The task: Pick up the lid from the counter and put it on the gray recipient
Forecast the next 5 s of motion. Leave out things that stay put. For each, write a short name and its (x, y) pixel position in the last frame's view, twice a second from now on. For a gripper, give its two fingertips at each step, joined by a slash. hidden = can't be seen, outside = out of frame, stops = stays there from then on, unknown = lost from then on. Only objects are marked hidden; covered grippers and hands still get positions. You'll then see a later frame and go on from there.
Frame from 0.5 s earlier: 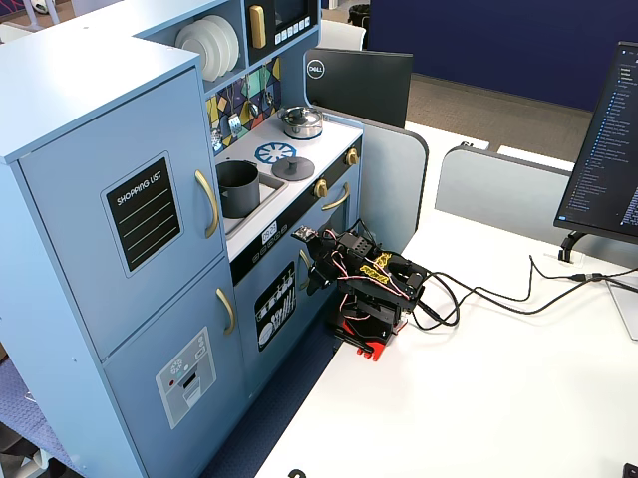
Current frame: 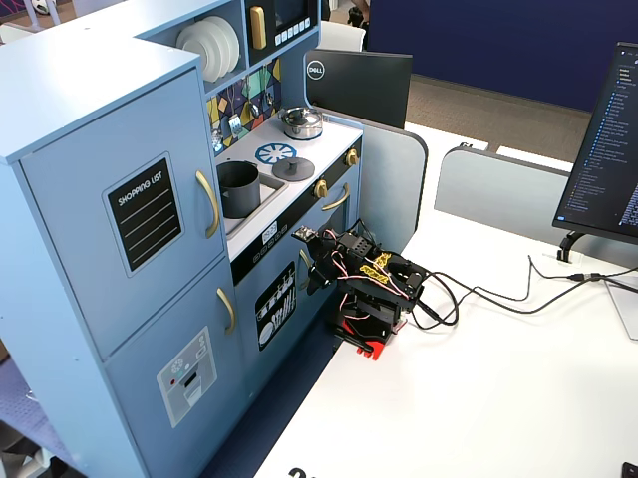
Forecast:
gray lid: (293, 168) (293, 168) (293, 168) (293, 168) (293, 168) (293, 168) (284, 156) (276, 144) (267, 131) (240, 151) (234, 167)
black robot gripper: (308, 295)/(309, 291) (296, 241)/(298, 237) (284, 187)/(287, 184) (281, 172)/(286, 169) (279, 167)/(286, 164) (277, 162)/(287, 158) (272, 151)/(280, 147) (267, 140)/(273, 136) (261, 128)/(266, 124) (233, 147)/(238, 142) (225, 162)/(230, 155)

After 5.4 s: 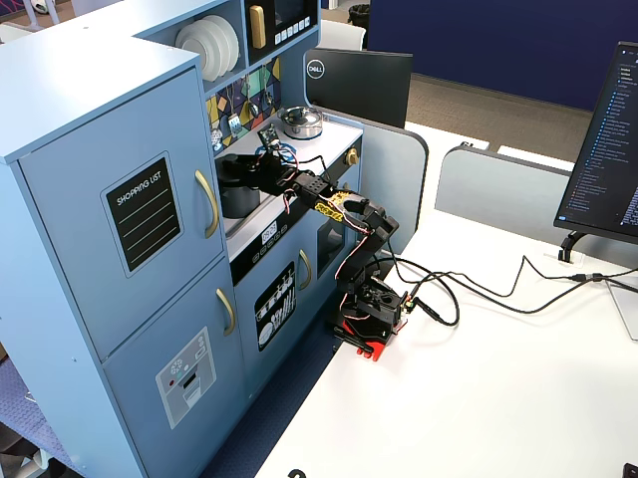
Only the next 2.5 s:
black robot gripper: (221, 168)/(226, 157) (229, 173)/(238, 161) (236, 177)/(249, 165) (286, 240)/(290, 234) (308, 289)/(309, 284) (308, 295)/(309, 291)

